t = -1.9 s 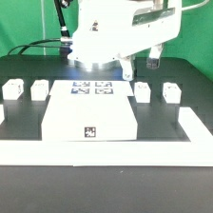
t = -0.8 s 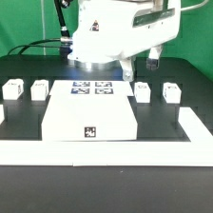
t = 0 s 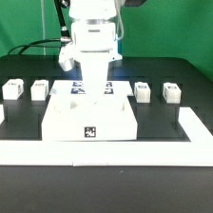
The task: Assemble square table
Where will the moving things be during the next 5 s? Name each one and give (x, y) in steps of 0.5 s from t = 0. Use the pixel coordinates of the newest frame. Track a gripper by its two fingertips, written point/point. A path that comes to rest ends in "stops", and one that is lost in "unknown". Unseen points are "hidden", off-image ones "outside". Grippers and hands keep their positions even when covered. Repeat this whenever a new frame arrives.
white square tabletop: (90, 116) (90, 116) (88, 117) (88, 118) (93, 119) (121, 125) (141, 127) (146, 127) stops
gripper: (95, 102)/(94, 90) (82, 109)/(83, 96) (82, 103)/(82, 101) (82, 103)/(82, 102) (85, 103)/(85, 102) (111, 109)/(111, 108) (126, 112)/(126, 110) (131, 112)/(131, 110) (132, 117)/(129, 106) (132, 118)/(129, 105) (132, 106)/(133, 94)

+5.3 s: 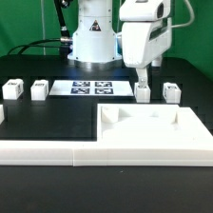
white table leg with tags: (172, 93) (172, 93) (172, 93) (172, 93) (172, 93) (172, 93) (172, 93) (172, 93) (174, 93) (174, 83) (174, 74)
gripper: (147, 84)/(157, 75) (149, 83)/(169, 76) (160, 83)/(189, 80) (159, 82)/(188, 80) (163, 84)/(191, 84) (163, 87)/(190, 88) (163, 88)/(190, 88) (163, 90)/(186, 90) (169, 90)/(181, 90) (168, 79)/(181, 78) (167, 61)/(180, 60)

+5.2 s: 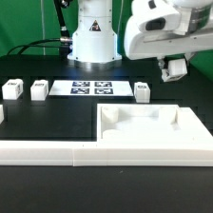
white table leg with tags: (174, 71) (177, 61) (180, 57) (183, 74) (185, 91) (185, 102) (187, 109) (185, 116) stops
gripper: (167, 66)/(181, 64) (171, 37)/(186, 35) (169, 46)/(185, 43) (162, 52)/(179, 52) (169, 78)/(186, 76) (174, 94)/(189, 92) (176, 101)/(191, 98) (173, 109)/(189, 106) (164, 110)/(197, 105) (163, 111)/(198, 105) (165, 96)/(202, 90)

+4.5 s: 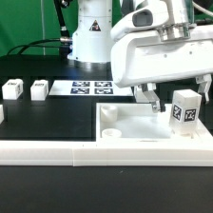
gripper: (163, 111)/(198, 105) (165, 96)/(202, 90) (168, 106)/(205, 96) (173, 114)/(210, 103) (180, 111)/(199, 107) (177, 111)/(197, 110) (177, 109)/(195, 113) (180, 108)/(189, 115) (176, 106)/(205, 114) (169, 110)/(211, 109) (166, 116)/(202, 110)

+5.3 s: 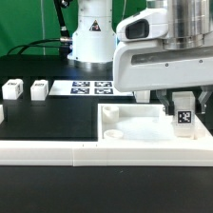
white table leg with tags: (184, 117) (184, 117) (184, 117) (185, 118) (186, 118) (187, 117) (189, 118) (187, 119) (186, 119) stops
gripper: (175, 114)/(194, 112) (174, 111)/(189, 116) (177, 109)/(183, 118) (170, 108)/(207, 116) (169, 112)/(211, 111) (176, 112)/(202, 113) (180, 109)/(192, 116) (181, 109)/(186, 117) (176, 107)/(207, 118) (168, 110)/(209, 115) (164, 113)/(205, 110)

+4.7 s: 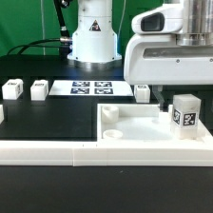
white square tabletop: (145, 127) (145, 127) (145, 127) (146, 126) (146, 125) (146, 121) (144, 126) stops
gripper: (169, 111)/(211, 111) (167, 113)/(202, 111) (177, 111)/(196, 113) (176, 110)/(190, 115) (181, 108)/(187, 115) (185, 108)/(181, 114) (185, 107)/(181, 115) (187, 105)/(179, 119) (187, 105)/(179, 119) (187, 105)/(179, 119) (187, 99)/(186, 112)

